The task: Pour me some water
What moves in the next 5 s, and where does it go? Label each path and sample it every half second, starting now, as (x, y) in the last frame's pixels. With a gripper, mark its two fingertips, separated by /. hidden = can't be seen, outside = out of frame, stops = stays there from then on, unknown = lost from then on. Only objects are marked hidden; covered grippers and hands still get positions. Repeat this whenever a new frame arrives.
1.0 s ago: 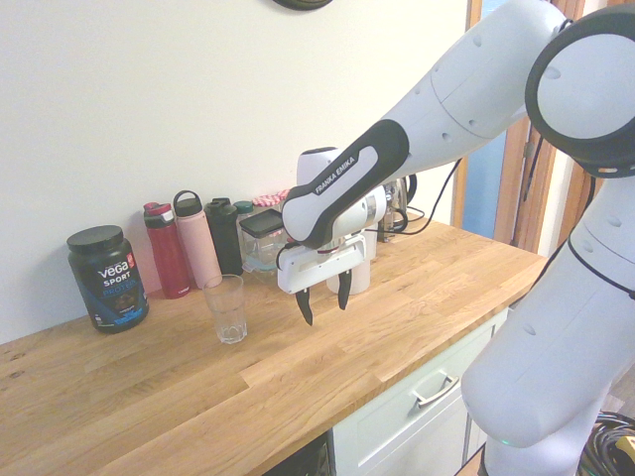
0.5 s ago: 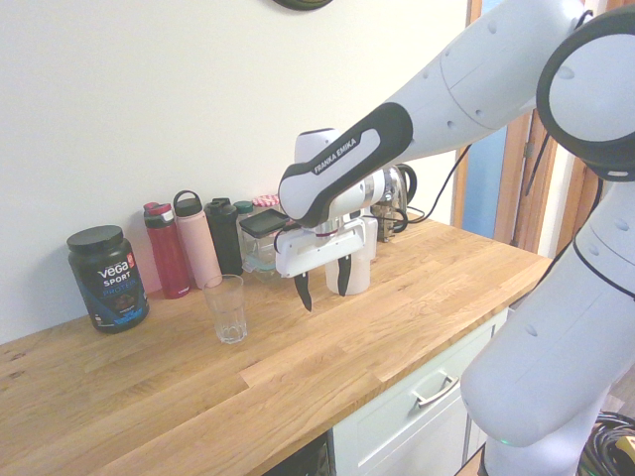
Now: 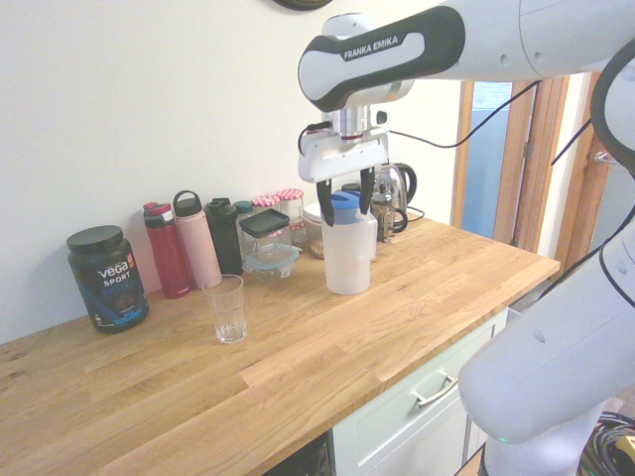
translucent pitcher with blue lid: (348, 243) (348, 243) (348, 243) (348, 243) (348, 243) (347, 244) (349, 233) (328, 232) (300, 243) (282, 258) (286, 266)
white gripper with black fingers: (330, 226)/(364, 214) (363, 215)/(393, 205) (356, 242)/(385, 232) (357, 242)/(383, 228) (358, 243)/(380, 225) (362, 243)/(375, 232) (364, 230)/(373, 225) (348, 226)/(355, 222) (323, 231)/(329, 227) (306, 240)/(311, 235) (302, 247)/(307, 242)

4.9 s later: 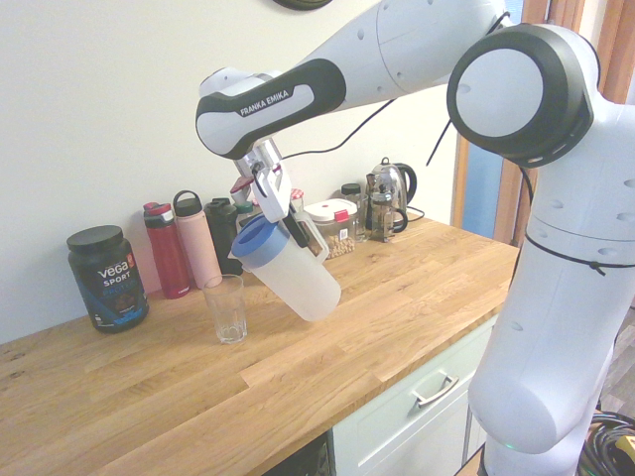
translucent pitcher with blue lid: (285, 266) (288, 267) (285, 264) (281, 263) (277, 257) (276, 237) (311, 230) (350, 232) (364, 233) (367, 239) (368, 243)
white gripper with black fingers: (303, 247)/(308, 243) (302, 246)/(306, 241) (295, 245)/(299, 240) (290, 244)/(294, 239) (289, 237)/(294, 233) (299, 218)/(304, 214) (334, 215)/(340, 211) (367, 224)/(374, 221) (372, 229)/(380, 228) (373, 234)/(381, 233) (373, 237)/(382, 236)

